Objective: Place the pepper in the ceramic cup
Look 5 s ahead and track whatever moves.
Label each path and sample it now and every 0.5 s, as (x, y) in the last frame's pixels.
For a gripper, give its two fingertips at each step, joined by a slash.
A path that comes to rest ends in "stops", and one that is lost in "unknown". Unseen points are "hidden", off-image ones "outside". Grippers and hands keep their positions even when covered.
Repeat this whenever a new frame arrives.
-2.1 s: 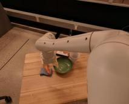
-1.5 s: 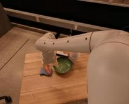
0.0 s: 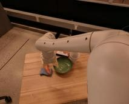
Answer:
red-orange pepper: (47, 68) (47, 68) (47, 68) (47, 68) (47, 68) (47, 68) (47, 68) (47, 69) (46, 67) (46, 64) (46, 61)
robot's right gripper: (45, 69)/(57, 68) (36, 64)/(49, 59) (29, 63)/(41, 57) (32, 64)/(43, 59) (33, 66)/(43, 62) (36, 69)/(46, 64) (38, 70)/(48, 66) (40, 72)/(50, 67) (43, 72)/(50, 69) (47, 70)/(47, 70) (43, 61)/(44, 61)

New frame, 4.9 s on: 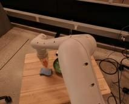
red-orange pepper: (45, 63) (50, 56) (54, 53) (61, 51) (68, 48) (75, 45) (77, 44) (74, 45) (72, 50) hidden hidden
robot's right gripper: (44, 63)/(45, 63) (45, 54)/(45, 53) (55, 52)/(56, 51) (54, 52)/(55, 52) (64, 47)/(65, 47) (75, 43)/(76, 43) (75, 43)/(76, 43) (72, 44)/(73, 44) (72, 49)/(73, 49) (73, 52)/(74, 51) (69, 54)/(76, 52)

